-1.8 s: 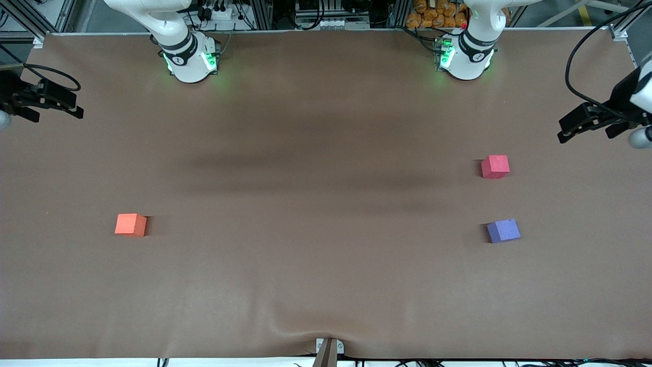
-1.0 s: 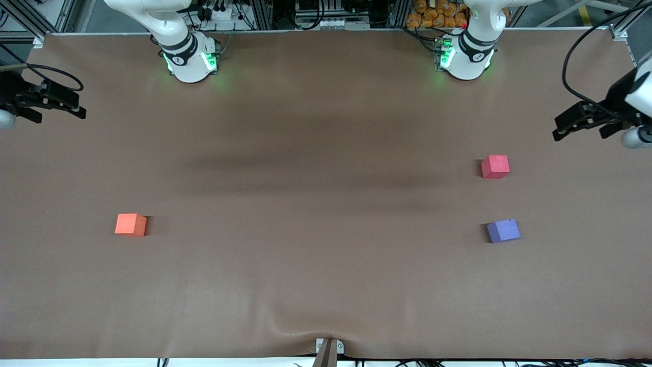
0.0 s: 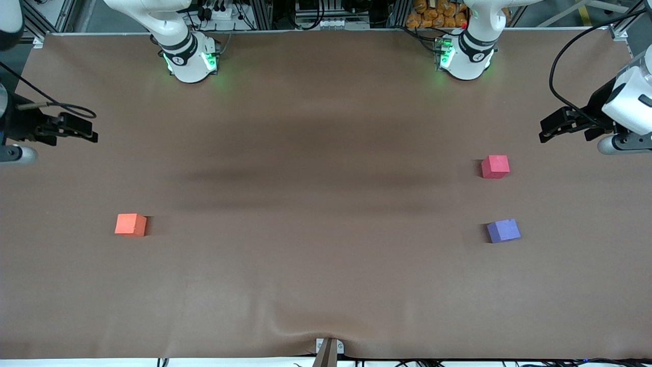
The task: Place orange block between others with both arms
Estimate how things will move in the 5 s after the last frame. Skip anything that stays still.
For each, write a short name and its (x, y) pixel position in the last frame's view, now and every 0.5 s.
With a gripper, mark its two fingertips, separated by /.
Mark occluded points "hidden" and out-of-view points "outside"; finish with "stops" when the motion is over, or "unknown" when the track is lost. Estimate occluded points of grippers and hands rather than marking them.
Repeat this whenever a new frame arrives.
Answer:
orange block: (130, 225) (130, 225) (130, 225) (130, 225) (130, 225) (130, 225) (130, 225) (132, 227) (145, 231) (193, 219) (255, 202)
robot's right gripper: (58, 141)/(96, 138) (67, 164)/(102, 163) (87, 185)/(118, 186) (103, 212)/(131, 209) (112, 222)/(139, 217) (112, 227)/(139, 222) (112, 226)/(138, 223) (119, 228)/(135, 226) (134, 232)/(150, 227) (179, 221)/(195, 214) (246, 202)/(263, 198)

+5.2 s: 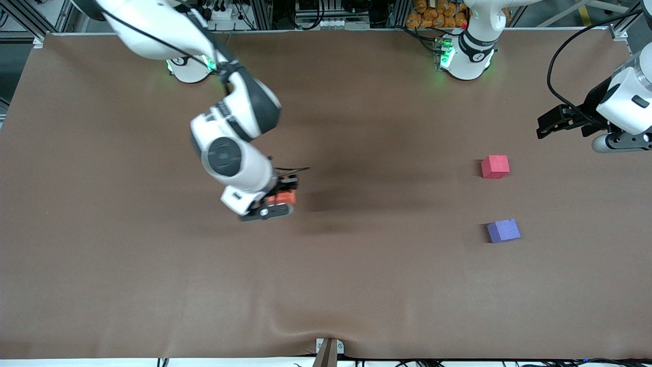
orange block: (282, 195) (329, 183) (325, 188) stops
robot's left gripper: (540, 135)/(581, 133) (542, 136)/(583, 133) (548, 136)/(588, 133) (548, 137)/(589, 133) (505, 141)/(545, 138) (419, 157)/(456, 154) (353, 176)/(386, 174) (313, 188)/(342, 187) (311, 188)/(339, 188) stops
robot's right gripper: (272, 192)/(289, 190) (321, 178)/(337, 177) (319, 188)/(334, 187) (312, 191)/(339, 189) (295, 190)/(325, 189) (202, 220)/(234, 221) (126, 219)/(161, 218) (73, 186)/(113, 183) (49, 160)/(92, 157) (27, 130)/(73, 128) (27, 121)/(72, 117)

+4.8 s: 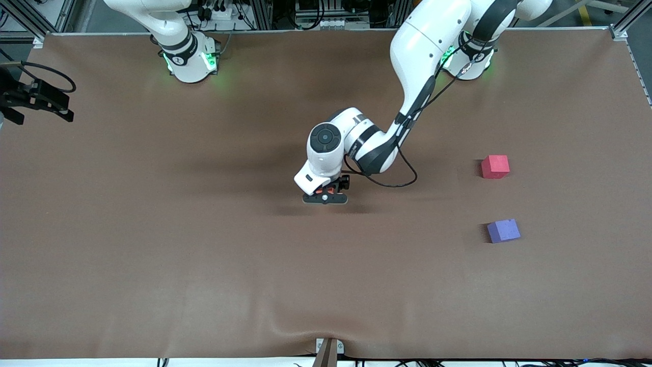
orange block: (323, 192) (328, 192) (405, 197) (457, 200) (485, 201) (499, 200) stops
robot's left gripper: (313, 189)/(337, 189) (316, 192)/(332, 192) (378, 198)/(394, 195) (473, 196)/(490, 194) (494, 201)/(509, 200) (493, 197)/(508, 196) (495, 192)/(509, 191) (493, 193)/(507, 193) (493, 195)/(507, 195) (494, 200)/(520, 199) (524, 193)/(558, 192)
robot's right gripper: (25, 121)/(71, 118) (19, 121)/(62, 117) (18, 117)/(61, 116) (19, 118)/(61, 117) (19, 119)/(61, 119) (19, 119)/(62, 118) (20, 117)/(63, 117) (21, 117)/(63, 116) (21, 117)/(63, 116) (21, 117)/(63, 116) outside/(42, 114)

